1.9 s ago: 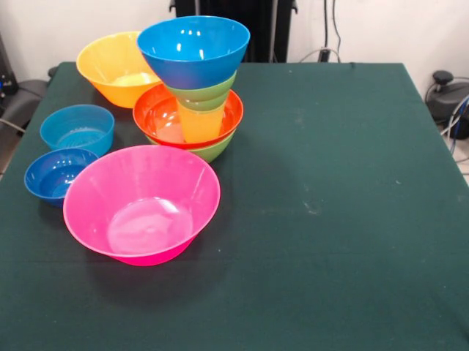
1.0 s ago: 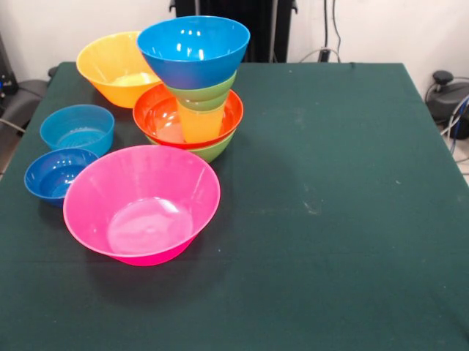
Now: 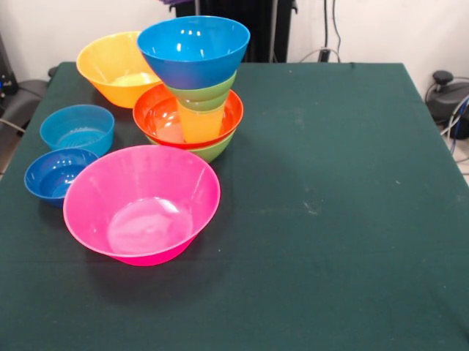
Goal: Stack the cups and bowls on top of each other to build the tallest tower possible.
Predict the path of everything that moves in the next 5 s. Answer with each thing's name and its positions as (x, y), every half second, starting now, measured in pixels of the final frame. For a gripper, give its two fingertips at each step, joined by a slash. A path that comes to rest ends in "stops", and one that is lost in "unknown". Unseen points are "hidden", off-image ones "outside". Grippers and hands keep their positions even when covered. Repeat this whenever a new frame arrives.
purple bowl: (176, 0) (182, 0) (181, 0) (177, 0) (167, 1) (175, 7) (179, 10) (172, 8) (168, 11) (171, 12) (180, 13)
gripper: outside outside outside outside outside (233, 7)/(233, 7) (237, 11)/(237, 11) (227, 12)/(227, 12) (221, 19)/(221, 19) (225, 20)/(225, 20) (234, 21)/(234, 21)

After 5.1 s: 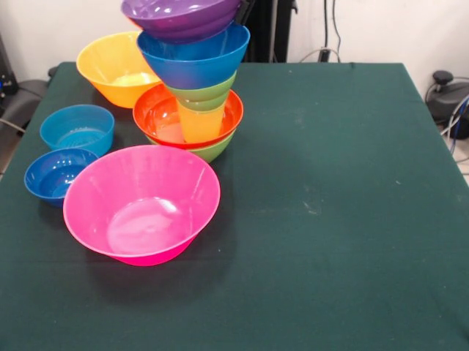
purple bowl: (182, 13) (174, 16) (172, 21) (175, 23) (186, 24) (192, 25) (192, 25) (194, 23) (207, 25) stops
large blue bowl: (193, 51) (193, 51) (191, 53) (192, 53) (198, 52) (202, 52) (202, 52) (204, 50) (208, 48) stops
small green bowl: (200, 88) (200, 88) (199, 88) (199, 88) (203, 88) (205, 89) (205, 89) (207, 88) (208, 84) stops
gripper: (235, 21)/(235, 21) (227, 24)/(227, 24) (225, 35)/(225, 35) (227, 35)/(227, 35) (231, 37)/(226, 35) (242, 43)/(215, 27) (241, 43)/(214, 28) (239, 42)/(211, 26) (238, 34)/(210, 18) (244, 28)/(215, 12) (247, 21)/(216, 6)

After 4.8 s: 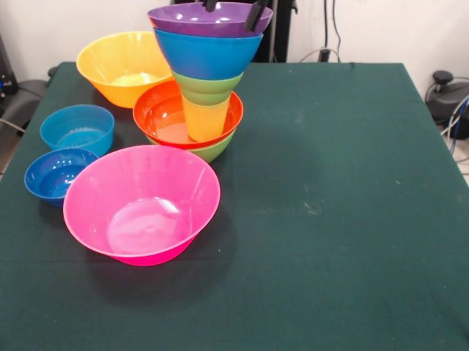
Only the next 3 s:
gripper: (246, 27)/(216, 12) (247, 14)/outside (253, 13)/outside (279, 22)/(247, 8) (321, 15)/(288, 0) (360, 13)/outside (382, 27)/(349, 14)

